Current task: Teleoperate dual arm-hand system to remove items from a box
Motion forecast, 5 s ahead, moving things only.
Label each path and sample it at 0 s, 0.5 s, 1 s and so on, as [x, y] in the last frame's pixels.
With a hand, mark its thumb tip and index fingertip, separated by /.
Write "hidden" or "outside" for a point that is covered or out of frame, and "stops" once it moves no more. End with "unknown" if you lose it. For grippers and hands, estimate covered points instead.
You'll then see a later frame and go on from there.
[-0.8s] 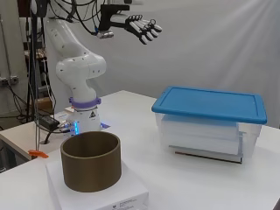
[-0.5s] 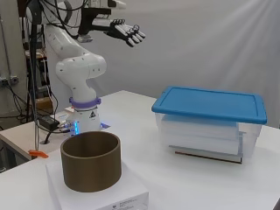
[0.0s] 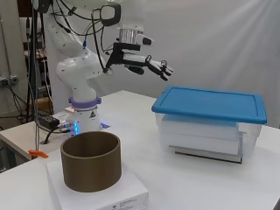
blue plastic lid: [211, 104] [211, 104] [212, 99] [216, 90] [237, 105] [237, 105] hidden hidden hidden hidden hidden
red and white snack packet: hidden hidden hidden [196, 111] hidden hidden hidden [196, 111] [191, 110] [189, 110] [189, 110]
five-fingered robot hand: [143, 72]/[167, 80] [145, 93]/[172, 99] [152, 84]/[171, 85] [164, 68]/[171, 63] [191, 72]/[222, 77] [177, 69]/[185, 80] [187, 83]/[200, 98] [197, 98]/[216, 117] [178, 101]/[206, 111] [176, 100]/[195, 104] [182, 96]/[206, 99]

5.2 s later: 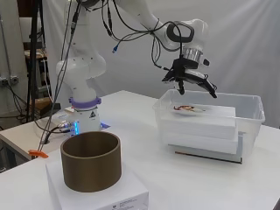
red and white snack packet: [189, 110] [189, 109] [187, 108] [186, 108] [186, 109] [184, 108] [174, 104] [155, 92] [137, 81] [119, 81] [106, 124]
five-fingered robot hand: [182, 94]/[216, 97] [179, 94]/[204, 102] [176, 102]/[196, 114] [174, 103]/[196, 113] [171, 102]/[196, 111] [174, 98]/[197, 109] [172, 98]/[182, 104] [155, 86]/[160, 90] [138, 75]/[138, 76] [121, 71]/[120, 71] [106, 96]/[111, 102]

